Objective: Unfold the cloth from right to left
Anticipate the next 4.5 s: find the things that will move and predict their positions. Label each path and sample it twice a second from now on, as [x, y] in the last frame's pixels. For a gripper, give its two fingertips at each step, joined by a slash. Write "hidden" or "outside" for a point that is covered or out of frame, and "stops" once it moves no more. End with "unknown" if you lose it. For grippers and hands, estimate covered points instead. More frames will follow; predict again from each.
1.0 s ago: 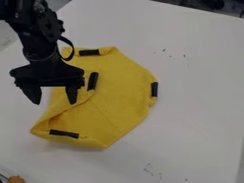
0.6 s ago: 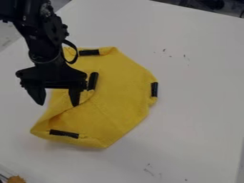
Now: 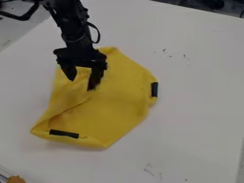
yellow cloth with black tape: [98, 98] [98, 98] [98, 98] [92, 100] [85, 98] [82, 98] stops
black robot gripper: [72, 81]/[97, 84] [82, 78]/[104, 81] [85, 77]/[94, 79] [70, 76]/[74, 77] [42, 72]/[46, 72] [21, 74]/[26, 75] [0, 71]/[14, 74] [0, 61]/[2, 62] [0, 60]/[5, 61] [0, 60]/[7, 60]

